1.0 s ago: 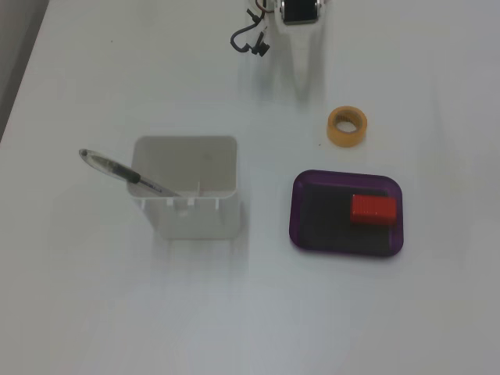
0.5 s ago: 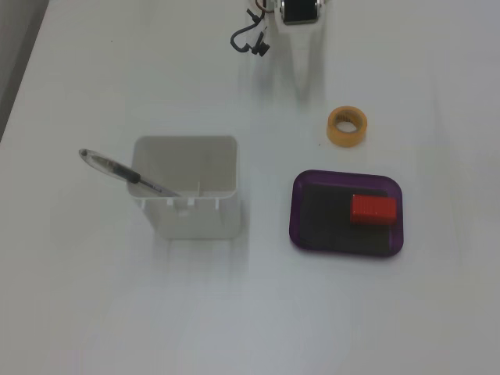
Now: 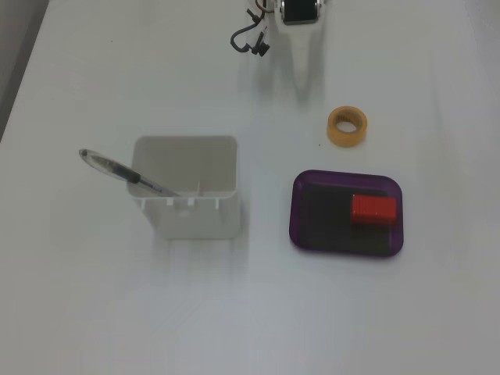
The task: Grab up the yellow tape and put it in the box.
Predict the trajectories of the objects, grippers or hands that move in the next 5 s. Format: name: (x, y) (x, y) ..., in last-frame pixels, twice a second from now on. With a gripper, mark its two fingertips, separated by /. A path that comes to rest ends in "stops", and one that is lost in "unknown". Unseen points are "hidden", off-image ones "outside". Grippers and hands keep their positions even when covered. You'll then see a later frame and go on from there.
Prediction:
yellow tape roll: (347, 126) (347, 126) (347, 126) (347, 126) (347, 126) (347, 126) (347, 124) (348, 122) (340, 128) (331, 135) (327, 153)
gripper: (298, 85)/(298, 85) (298, 85)/(298, 85) (300, 85)/(300, 85) (303, 71)/(303, 71) (307, 88)/(308, 96) (338, 90)/(346, 105) (341, 90)/(349, 107) (340, 101)/(345, 110) (357, 103)/(357, 103) (340, 116)/(340, 116) (327, 156)/(327, 156)

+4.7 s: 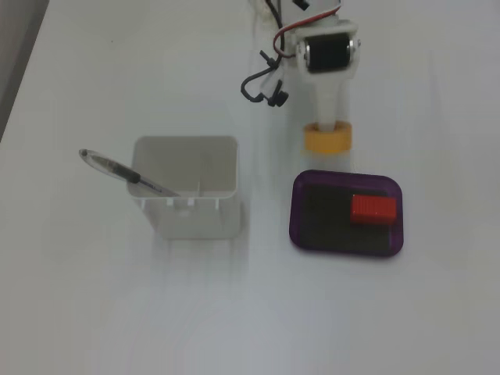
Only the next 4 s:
yellow tape roll: (328, 138) (326, 163) (325, 188) (323, 207) stops
gripper: (329, 134)/(329, 134) (328, 175)/(328, 175) (324, 184)/(324, 184) (323, 180)/(325, 188) (333, 131)/(337, 140) (319, 30)/(321, 30) (307, 78)/(309, 83) stops

